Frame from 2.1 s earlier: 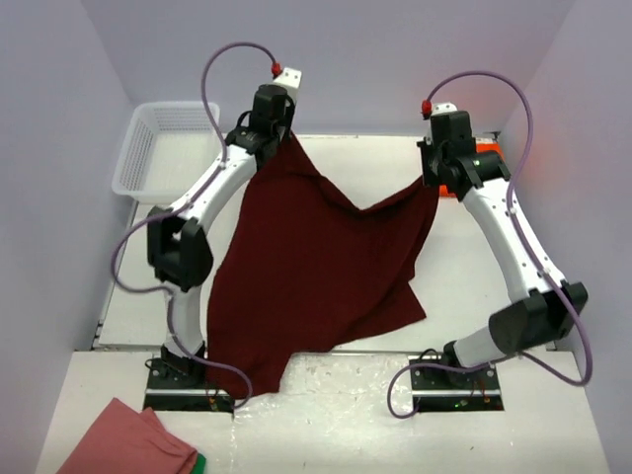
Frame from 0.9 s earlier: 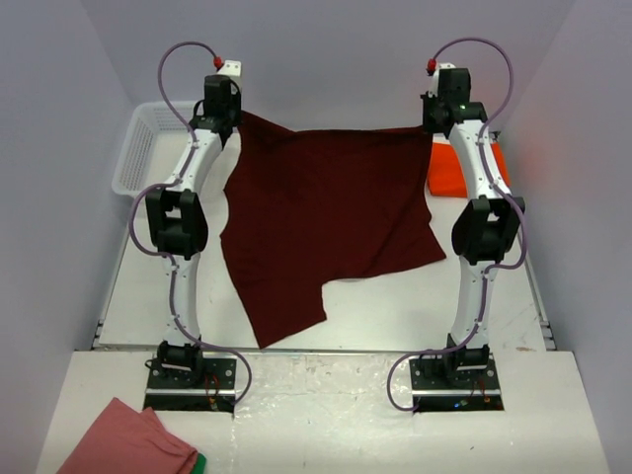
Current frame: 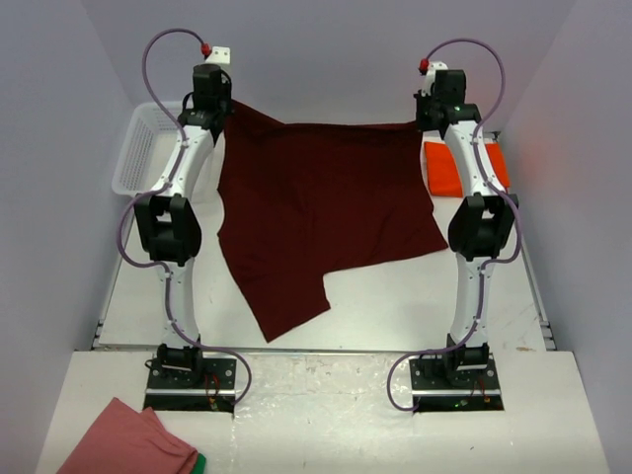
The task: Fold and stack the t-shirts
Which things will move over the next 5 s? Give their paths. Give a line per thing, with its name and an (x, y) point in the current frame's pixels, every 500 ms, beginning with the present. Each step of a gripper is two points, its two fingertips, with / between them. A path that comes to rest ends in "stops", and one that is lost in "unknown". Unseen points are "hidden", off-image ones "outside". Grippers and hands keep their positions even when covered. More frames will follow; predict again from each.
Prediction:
dark red t-shirt: (318, 208) (317, 208) (320, 217) (322, 225) (323, 230) stops
robot's left gripper: (220, 100)/(220, 100) (223, 101)/(223, 101) (252, 126)/(252, 126) (261, 154)/(261, 154) (253, 178)/(253, 178) (258, 196)/(258, 196) (262, 195)/(262, 195) (248, 230)/(260, 230) (250, 177)/(250, 177) (237, 176)/(237, 176) (238, 176)/(238, 176)
robot's right gripper: (420, 123)/(420, 123) (418, 121)/(418, 121) (419, 131)/(419, 131) (420, 143)/(420, 143) (420, 165)/(420, 165) (424, 165)/(424, 165) (424, 164)/(424, 164) (422, 165)/(422, 165) (421, 165)/(421, 165) (423, 167)/(423, 167) (413, 176)/(439, 176)

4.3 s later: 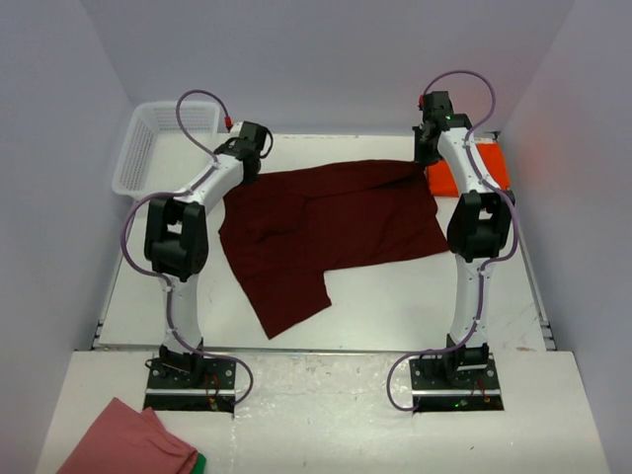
dark red t-shirt: (323, 231) (323, 231) (323, 231) (318, 230) (309, 229) (309, 231) (309, 235) (308, 239) (308, 246) (309, 254) (309, 261)
robot's left gripper: (238, 182)/(238, 182) (236, 180)/(236, 180) (244, 196)/(244, 196) (233, 196)/(233, 196) (237, 190)/(237, 190) (258, 213)/(258, 213) (263, 270)/(263, 270) (264, 286)/(264, 286) (253, 310)/(253, 310) (258, 286)/(258, 286) (298, 248)/(298, 248)
robot's right gripper: (423, 165)/(423, 165) (412, 188)/(439, 188) (423, 162)/(423, 162) (387, 209)/(387, 209) (366, 238)/(366, 238) (363, 250)/(363, 250) (363, 252)/(363, 252) (358, 264)/(358, 264) (355, 281)/(355, 281) (359, 289)/(359, 289) (399, 232)/(402, 233)

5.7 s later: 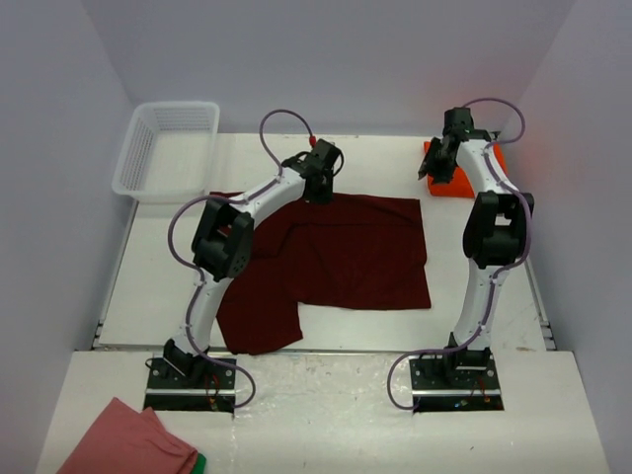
robot's left gripper: (325, 202)/(325, 202) (317, 200)/(317, 200) (313, 206)/(313, 206) (309, 209)/(309, 209) (306, 211)/(306, 211) (306, 212)/(306, 212) (307, 212)/(307, 212) (308, 214)/(308, 214) (308, 217)/(308, 217) (308, 220)/(308, 220) (308, 211)/(308, 211)
robot's right gripper: (421, 179)/(431, 183) (414, 195)/(423, 199) (410, 198)/(421, 203) (410, 198)/(421, 203) (409, 197)/(421, 202) (408, 199)/(412, 200) (407, 198)/(412, 200) (409, 202)/(410, 202) (411, 199)/(411, 199) (407, 210)/(407, 210) (412, 195)/(412, 195)

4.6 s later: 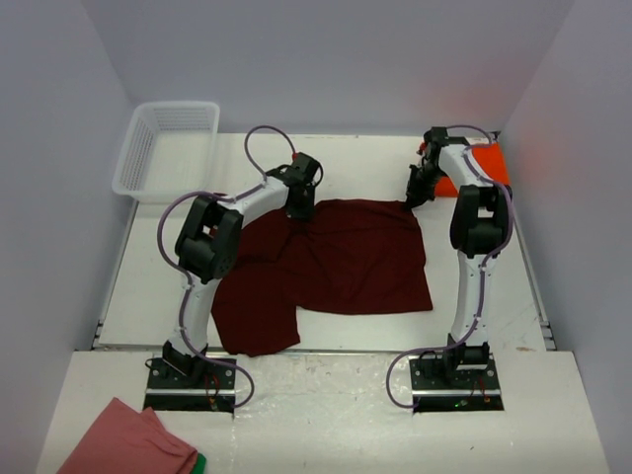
robot's left gripper: (307, 220)/(307, 220) (307, 211)/(307, 211) (319, 199)/(319, 199) (320, 196)/(321, 196) (320, 197)/(320, 197) (336, 227)/(336, 227) (354, 247)/(354, 247) (352, 256)/(352, 256) stops
robot's right gripper: (405, 210)/(405, 210) (405, 199)/(405, 199) (386, 268)/(386, 268) (372, 286)/(372, 286) (360, 312)/(360, 312) (406, 232)/(410, 233) (404, 233)/(416, 236) (404, 236)/(416, 240) (406, 241)/(420, 245) (406, 244)/(414, 247) (408, 246)/(410, 246)

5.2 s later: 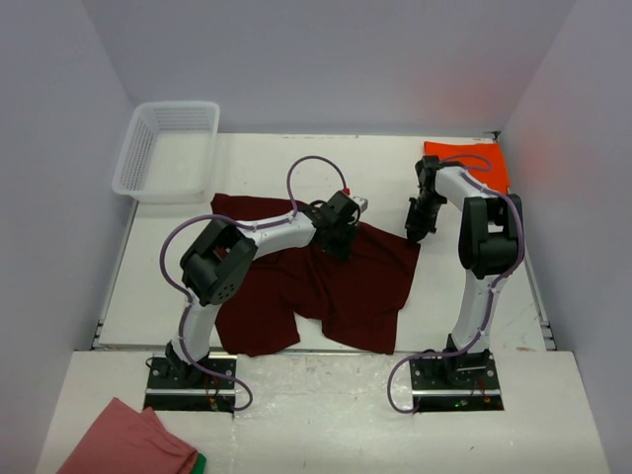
robot's left gripper: (349, 258)/(349, 258) (344, 256)/(344, 256) (338, 251)/(338, 251) (331, 250)/(331, 250) (330, 251)/(330, 251) (330, 252)/(330, 252) (330, 254)/(330, 254) (330, 254)/(330, 254) (327, 247)/(327, 247) (300, 201)/(300, 201) (277, 210)/(277, 210)
robot's right gripper: (409, 246)/(409, 246) (420, 246)/(420, 246) (418, 246)/(427, 249) (403, 226)/(413, 230) (394, 235)/(404, 238) (398, 237)/(408, 239) (397, 238)/(402, 239) (401, 239)/(401, 239) (406, 223)/(406, 223) (409, 220)/(409, 220) (412, 207)/(412, 207)

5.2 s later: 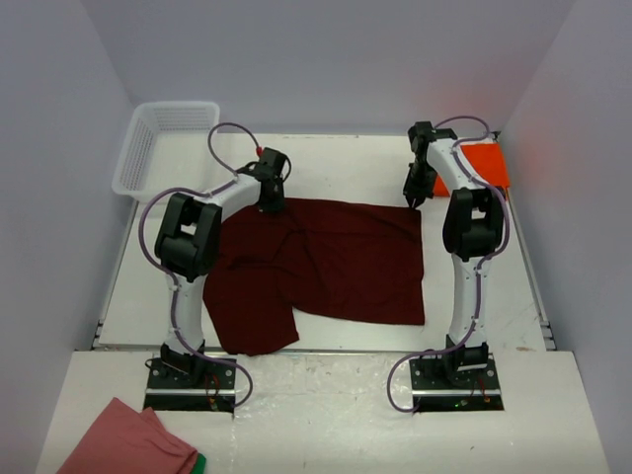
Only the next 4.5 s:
robot's left gripper: (276, 211)/(276, 211) (269, 210)/(269, 210) (270, 210)/(270, 210) (273, 210)/(273, 210) (281, 212)/(281, 212) (285, 207)/(290, 207) (295, 210)/(302, 211) stops
robot's right gripper: (413, 210)/(413, 210) (421, 203)/(421, 203) (431, 194)/(431, 194) (424, 198)/(430, 199) (407, 210)/(415, 213) (407, 221)/(415, 223) (415, 229)/(424, 231) (412, 228)/(421, 230) (415, 229)/(415, 229) (414, 222)/(414, 222)

